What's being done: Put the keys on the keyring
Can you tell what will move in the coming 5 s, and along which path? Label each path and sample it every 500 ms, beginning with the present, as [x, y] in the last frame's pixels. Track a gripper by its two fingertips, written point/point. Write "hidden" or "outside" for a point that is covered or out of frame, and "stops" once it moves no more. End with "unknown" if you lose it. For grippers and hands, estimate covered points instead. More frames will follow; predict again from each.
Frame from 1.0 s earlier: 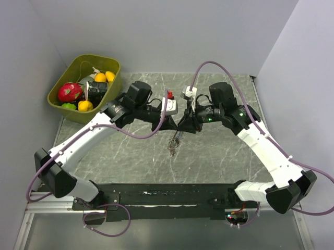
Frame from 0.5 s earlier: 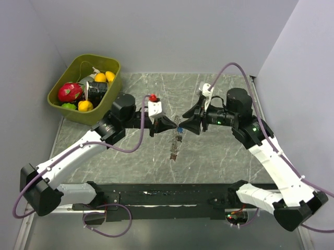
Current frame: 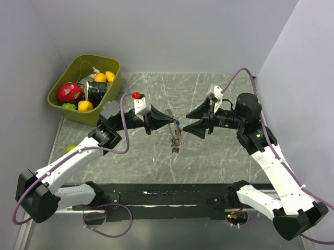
large metal keyring with keys: [174, 130] [175, 131] [174, 130] [173, 129] [171, 127] [170, 128] [171, 132] [173, 136] [175, 138] [180, 140] [189, 150]
blue-headed key: [178, 124] [177, 128] [178, 128] [179, 129] [181, 129] [181, 130] [182, 132] [181, 135] [178, 135] [180, 136] [185, 145]
robot's left gripper: [174, 120]/[174, 120] [174, 121]/[174, 121] [175, 121]/[175, 121] [174, 121]/[174, 121] [174, 121]/[174, 121] [174, 121]/[174, 121] [175, 122]/[175, 122] [174, 127]/[174, 127] [175, 127]/[175, 127] [180, 128]/[180, 128] [185, 138]/[185, 138]
robot's right gripper: [182, 128]/[186, 116] [179, 125]/[183, 114] [176, 126]/[178, 118] [176, 123]/[176, 123] [177, 124]/[177, 124] [178, 125]/[178, 125] [177, 127]/[178, 127] [176, 133]/[177, 130] [177, 138]/[182, 125] [180, 137]/[188, 122] [182, 137]/[191, 122]

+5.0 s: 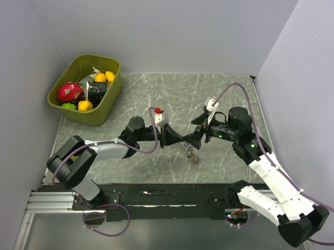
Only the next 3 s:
large metal keyring with keys: [190, 151] [185, 152] [180, 153] [177, 153] stops
blue-headed key: [186, 145] [182, 149] [177, 153] [175, 156] stops
robot's left gripper: [184, 139]/[184, 139] [175, 149]/[175, 149] [167, 142]/[172, 153] [167, 137]/[174, 151] [162, 130]/[170, 141] [135, 122]/[148, 124] [114, 119]/[131, 115]
robot's right gripper: [182, 137]/[190, 122] [181, 137]/[189, 123] [180, 138]/[188, 123] [180, 138]/[188, 123] [179, 139]/[187, 125] [186, 135]/[199, 128] [209, 125]/[226, 124]

